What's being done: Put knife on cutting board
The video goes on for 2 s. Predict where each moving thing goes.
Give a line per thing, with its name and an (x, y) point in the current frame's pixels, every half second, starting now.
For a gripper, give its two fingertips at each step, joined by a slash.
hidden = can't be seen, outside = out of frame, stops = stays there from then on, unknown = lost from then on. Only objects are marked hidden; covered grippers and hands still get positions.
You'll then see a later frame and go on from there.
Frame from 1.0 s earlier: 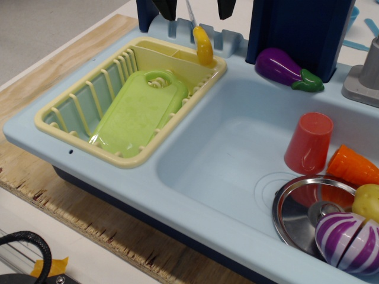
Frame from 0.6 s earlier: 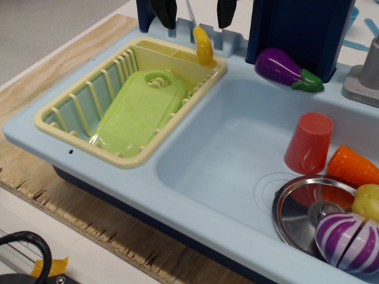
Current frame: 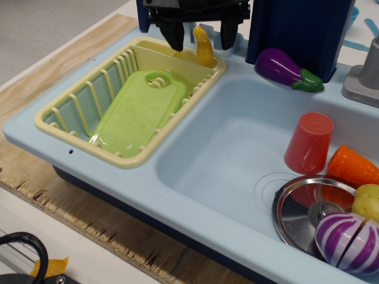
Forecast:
knife with yellow handle: (200, 35) (199, 28) (198, 21) (167, 49) (136, 76)
black robot gripper: (179, 50)/(226, 49) (182, 47)/(218, 47) (186, 44)/(210, 45) (156, 72)/(181, 72) (127, 100)/(152, 100)

